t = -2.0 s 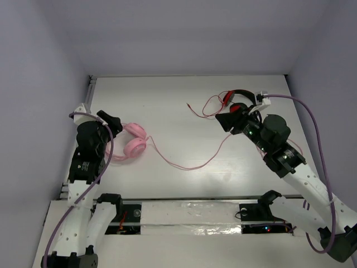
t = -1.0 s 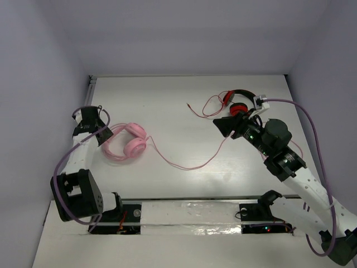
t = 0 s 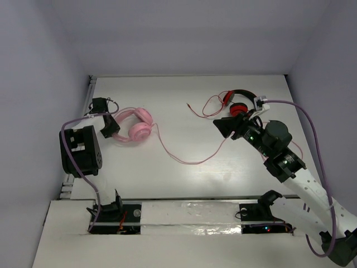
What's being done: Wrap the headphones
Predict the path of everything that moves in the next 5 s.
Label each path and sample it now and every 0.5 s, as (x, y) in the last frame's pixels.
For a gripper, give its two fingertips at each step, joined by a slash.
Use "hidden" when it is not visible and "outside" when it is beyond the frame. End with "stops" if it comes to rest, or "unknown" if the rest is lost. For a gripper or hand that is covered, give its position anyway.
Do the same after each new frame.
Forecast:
pink headphones with cable: (133, 125) (132, 125) (139, 116) (149, 100) (158, 93) (159, 84) (149, 63) (142, 49) (146, 77) (150, 95) (162, 102)
robot's left gripper: (112, 135)/(117, 132) (110, 131)/(118, 127) (119, 126)/(121, 125) (126, 93)/(128, 93) (135, 89)/(137, 88) (140, 79)/(142, 79) (126, 53)/(128, 53) (122, 45)/(124, 44) (131, 83)/(132, 82) (133, 107)/(134, 105) (143, 109)/(144, 108)
robot's right gripper: (214, 120)/(220, 118) (213, 120)/(220, 119) (218, 119)/(221, 118) (200, 130)/(202, 129) (190, 134)/(199, 127) (186, 138)/(194, 132) (187, 135)/(195, 130) (191, 133)/(193, 132) (188, 135)/(188, 135) (180, 148)/(180, 148) (159, 160)/(159, 160)

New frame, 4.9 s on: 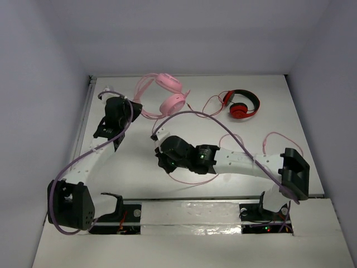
pink headphones with cable: (160, 96) (174, 124) (176, 130) (180, 132) (180, 129) (178, 117) (171, 105) (157, 83) (151, 74) (150, 71) (145, 77)
robot's left gripper: (140, 106)/(141, 105) (150, 123)/(152, 122) (151, 126)/(154, 126) (157, 125)/(159, 124) (160, 121)/(162, 121) (159, 108)/(161, 108) (153, 99)/(155, 99) (140, 80)/(141, 79) (136, 76)/(137, 75) (134, 72)/(135, 71) (126, 86)/(127, 84)
robot's right gripper: (160, 163)/(160, 163) (162, 132)/(162, 132) (187, 116)/(187, 116) (201, 117)/(201, 117) (210, 119)/(210, 119) (195, 126)/(197, 125) (183, 134)/(187, 131) (183, 141)/(188, 139) (180, 147)/(184, 146) (180, 150)/(184, 149) (171, 169)/(171, 169)

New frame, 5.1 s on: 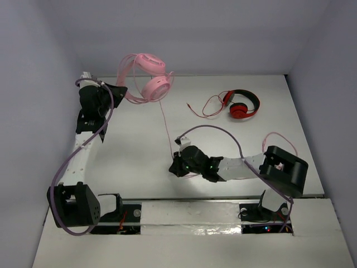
pink headphones with cable: (144, 78) (156, 98) (178, 125) (188, 144) (184, 145) (182, 140) (180, 131) (173, 116) (161, 88) (151, 74) (146, 68)
robot's left gripper: (125, 89)/(126, 87) (132, 105)/(134, 104) (151, 124)/(154, 123) (164, 134)/(166, 134) (166, 136)/(168, 136) (166, 126)/(167, 127) (163, 114)/(165, 114) (158, 98)/(159, 98) (141, 73)/(142, 73) (131, 68)/(132, 67) (125, 69)/(126, 68)
robot's right gripper: (169, 169)/(169, 169) (164, 174)/(164, 174) (173, 157)/(173, 157) (191, 132)/(191, 132) (207, 126)/(207, 126) (209, 127)/(209, 127) (200, 131)/(200, 131) (187, 142)/(189, 140) (186, 150)/(188, 148) (189, 155)/(192, 153) (187, 168)/(187, 168)

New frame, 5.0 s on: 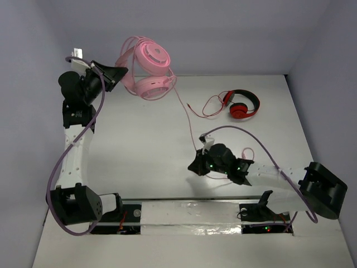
pink headphones with cable: (146, 68) (152, 88) (172, 119) (179, 142) (179, 148) (178, 140) (176, 131) (161, 106) (147, 89) (143, 84) (143, 82)
robot's left gripper: (125, 69)/(126, 68) (125, 95)/(127, 94) (148, 117)/(151, 117) (155, 131)/(157, 131) (161, 135)/(163, 136) (161, 125)/(163, 125) (165, 113)/(166, 113) (152, 90)/(152, 90) (136, 72)/(136, 72) (136, 71)/(136, 71) (134, 70)/(134, 69)
robot's right gripper: (187, 168)/(187, 168) (157, 181)/(157, 181) (156, 163)/(156, 163) (185, 135)/(185, 135) (201, 132)/(201, 132) (208, 129)/(208, 129) (195, 127)/(197, 126) (186, 138)/(188, 137) (184, 144)/(186, 144) (179, 151)/(183, 150) (178, 155)/(179, 155)

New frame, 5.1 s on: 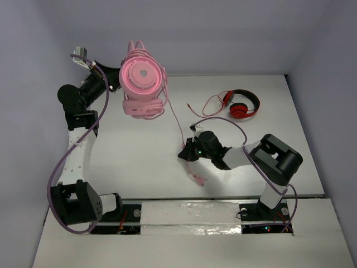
pink headphones with cable: (143, 82) (135, 63) (148, 86) (175, 120) (182, 147) (181, 144) (178, 134) (177, 124) (176, 114) (172, 104) (167, 106)
robot's left gripper: (134, 69)/(134, 68) (111, 69)/(112, 68) (125, 93)/(127, 92) (150, 115)/(152, 115) (163, 131)/(165, 132) (163, 121)/(165, 122) (162, 108)/(164, 108) (162, 96)/(162, 96) (157, 89)/(158, 89) (148, 93)/(149, 92) (143, 106)/(144, 105)
robot's right gripper: (178, 156)/(178, 156) (166, 184)/(166, 184) (160, 189)/(160, 189) (187, 144)/(187, 144) (208, 121)/(208, 121) (214, 125)/(214, 125) (193, 129)/(193, 129) (183, 134)/(186, 132) (181, 137)/(184, 135) (180, 136)/(181, 136) (157, 142)/(158, 142)

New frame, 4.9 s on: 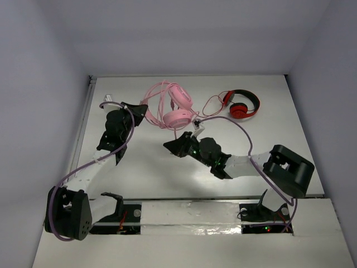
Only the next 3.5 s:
pink headphones with cable: (168, 106) (163, 108) (163, 117) (165, 123) (170, 129) (174, 130) stops
robot's left gripper: (144, 106)/(145, 104) (137, 109)/(139, 108) (138, 123)/(140, 122) (141, 127)/(143, 126) (145, 133)/(147, 132) (150, 130)/(152, 129) (148, 121)/(160, 114) (122, 107)/(137, 100)
robot's right gripper: (163, 145)/(164, 144) (152, 143)/(152, 143) (153, 144)/(154, 145) (149, 138)/(151, 140) (151, 140)/(157, 142) (184, 129)/(184, 129) (223, 127)/(229, 128) (245, 131)/(246, 131)

